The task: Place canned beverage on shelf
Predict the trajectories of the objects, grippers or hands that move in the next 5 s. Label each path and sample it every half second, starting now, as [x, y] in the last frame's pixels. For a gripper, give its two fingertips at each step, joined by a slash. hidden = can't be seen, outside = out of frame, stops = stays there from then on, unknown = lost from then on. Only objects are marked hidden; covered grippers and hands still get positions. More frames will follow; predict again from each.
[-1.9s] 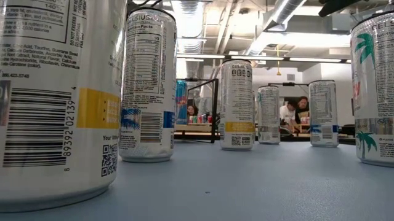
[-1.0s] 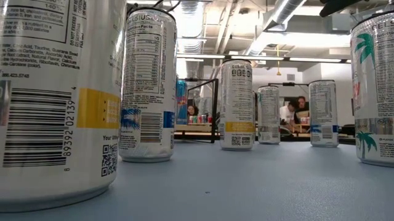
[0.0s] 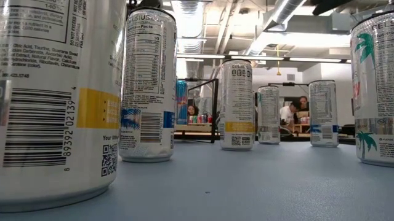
right gripper: [313, 14]/[316, 12] [238, 10]/[241, 9] [194, 47]/[197, 46] [176, 67]/[179, 66] [174, 71]/[176, 70] [176, 72]/[178, 70] [178, 74]/[180, 73] stops

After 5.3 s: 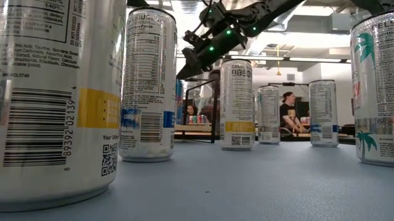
blue Red Bull can: [175, 102] [178, 102] [179, 102] [177, 103] [177, 103] [177, 103] [177, 103] [177, 103] [177, 103] [182, 103] [184, 103]
right gripper: [176, 78]/[178, 77] [182, 79]/[184, 78] [185, 72]/[187, 71] [181, 64]/[183, 62] [184, 57]/[187, 56] [191, 41]/[194, 39] outside outside outside outside [249, 1]/[252, 1]

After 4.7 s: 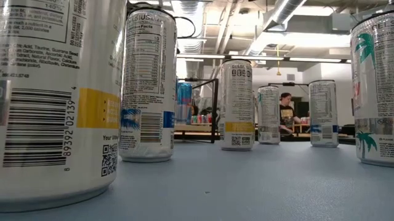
left gripper: [150, 79]/[169, 79] [148, 74]/[166, 74] [149, 72]/[169, 72] [150, 70]/[172, 70] [151, 68]/[175, 68] [152, 70]/[176, 70] [156, 75]/[180, 75] [157, 82]/[181, 82] [157, 79]/[179, 78] [156, 77]/[177, 75] [154, 75]/[173, 75]
right gripper: outside [249, 1]/[252, 1] outside outside outside outside outside [258, 3]/[261, 1] [259, 3]/[262, 2] [260, 4]/[263, 3] [262, 6]/[266, 5]

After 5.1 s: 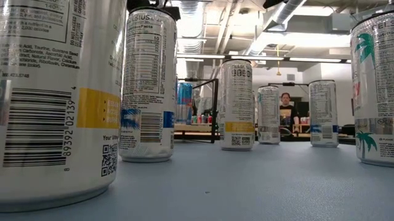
blue Red Bull can: [169, 99] [168, 99] [168, 98] [171, 96] [179, 91] [181, 90] [181, 90] [180, 91] [183, 97] stops
left gripper: [154, 75]/[172, 75] [155, 76]/[173, 76] [156, 77]/[173, 77] [159, 77]/[175, 77] [165, 76]/[180, 76] [166, 76]/[180, 75] [165, 76]/[179, 75] [164, 77]/[179, 76] [163, 76]/[180, 76] [146, 66]/[167, 66] outside
right gripper: [263, 7]/[266, 6] [263, 7]/[266, 6] [263, 7]/[266, 6] [263, 7]/[267, 6] [263, 7]/[267, 6] [262, 13]/[265, 12] [260, 20]/[263, 18] [260, 19]/[263, 18] [259, 18]/[262, 17] [236, 7]/[241, 6] [194, 36]/[200, 33]

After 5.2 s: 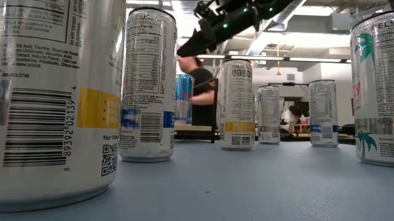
blue Red Bull can: [183, 99] [183, 99] [182, 99] [182, 99] [182, 99] [182, 99] [182, 99] [182, 99] [182, 99] [187, 98] [192, 99]
right gripper: [177, 54]/[183, 51] [176, 65]/[183, 62] [176, 76]/[183, 73] [176, 76]/[183, 74] [175, 75]/[182, 72] [174, 73]/[182, 70] [174, 77]/[182, 74] [175, 83]/[183, 80] [176, 84]/[183, 80] [182, 83]/[188, 80] [188, 84]/[194, 81]

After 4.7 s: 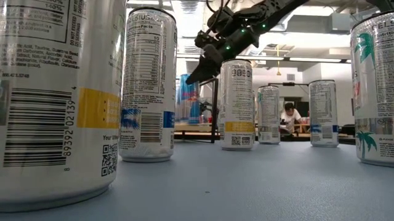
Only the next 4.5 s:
right gripper: [186, 83]/[192, 80] [190, 84]/[196, 81] [190, 84]/[196, 81] [190, 84]/[196, 81] [190, 85]/[197, 81] [191, 85]/[197, 81] [192, 84]/[198, 80] [194, 79]/[199, 76] [193, 72]/[196, 70] [191, 68]/[194, 66]

